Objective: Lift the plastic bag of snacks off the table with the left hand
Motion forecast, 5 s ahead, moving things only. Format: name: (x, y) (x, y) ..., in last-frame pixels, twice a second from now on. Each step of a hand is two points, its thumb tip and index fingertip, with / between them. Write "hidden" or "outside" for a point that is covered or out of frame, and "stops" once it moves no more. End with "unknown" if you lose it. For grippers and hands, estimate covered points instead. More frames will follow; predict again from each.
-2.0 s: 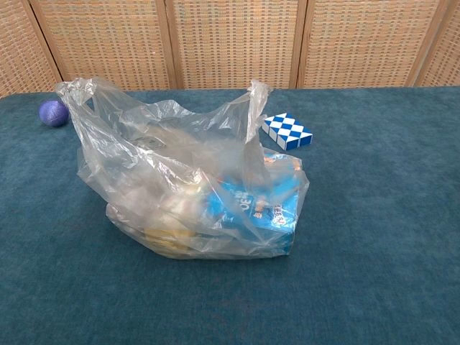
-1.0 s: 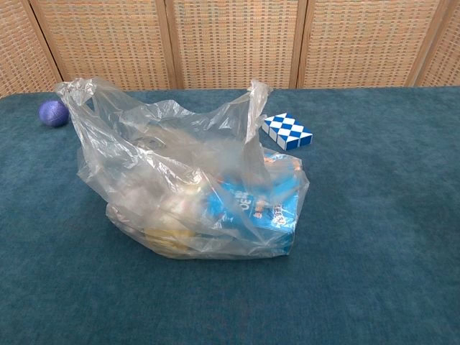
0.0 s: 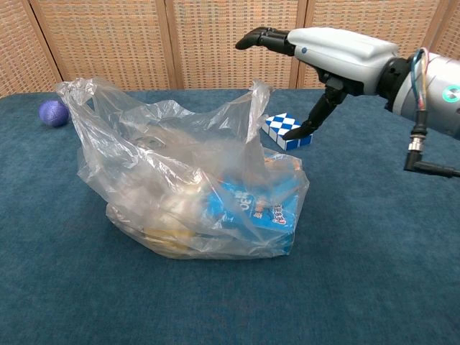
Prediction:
clear plastic bag of snacks: (193, 181) (193, 180) (195, 175) (196, 170) (196, 167) (197, 164) (197, 164) (198, 163) (201, 159) (201, 148) (201, 142)
left robot hand: outside outside outside outside outside (0, 56)/(46, 80) (0, 65)/(80, 87) (25, 60)/(110, 78) (70, 55)/(148, 58) (108, 15)/(195, 24) (106, 1)/(210, 3)
right robot hand: (284, 137)/(237, 46) (215, 91)/(188, 0) (214, 56)/(199, 0) (231, 31)/(228, 13) (238, 22)/(237, 11) (235, 15)/(233, 5) (235, 14)/(233, 4) (236, 15)/(233, 5) (240, 10)/(238, 1) outside outside

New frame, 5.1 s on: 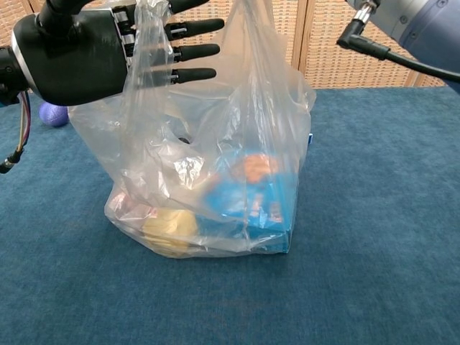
clear plastic bag of snacks: (201, 142) (198, 137) (198, 134) (201, 134) (204, 133) (207, 133) (209, 134) (210, 132) stops
left robot hand: (104, 0)/(211, 0) (72, 0)/(200, 0) (75, 0)/(216, 0) (95, 0)/(222, 0) (137, 0)/(247, 0) (188, 5)/(272, 0) (236, 12)/(290, 0) (257, 30)/(302, 0) (275, 52)/(316, 0) (274, 60)/(323, 1) (272, 6)/(331, 4)

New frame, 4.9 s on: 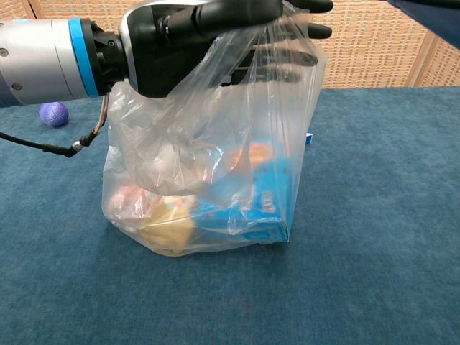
clear plastic bag of snacks: (211, 130) (211, 124) (211, 123) (210, 126) (204, 129) (204, 128) (203, 128) (203, 129) (202, 128) (201, 126) (200, 124)
left robot hand: (280, 7)/(331, 5) (241, 0)/(332, 0) (226, 0)/(327, 0) (220, 0)/(314, 0) (223, 0)/(302, 0) (266, 0)/(310, 0) (306, 31)/(318, 0) (319, 40)/(325, 0) (321, 26)/(315, 0) (318, 18)/(304, 0) (314, 4)/(293, 0)

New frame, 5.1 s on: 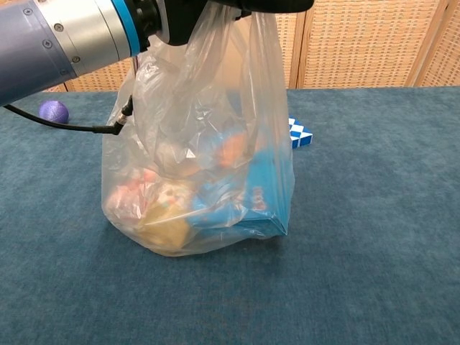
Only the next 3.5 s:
clear plastic bag of snacks: (200, 124) (201, 126) (200, 128) (193, 122) (190, 118) (187, 107) (187, 83) (191, 58)
left robot hand: (313, 1)/(291, 0) (298, 0)/(277, 0) (275, 0)/(257, 0) (245, 0)/(231, 0) (234, 0)/(219, 0) outside outside outside

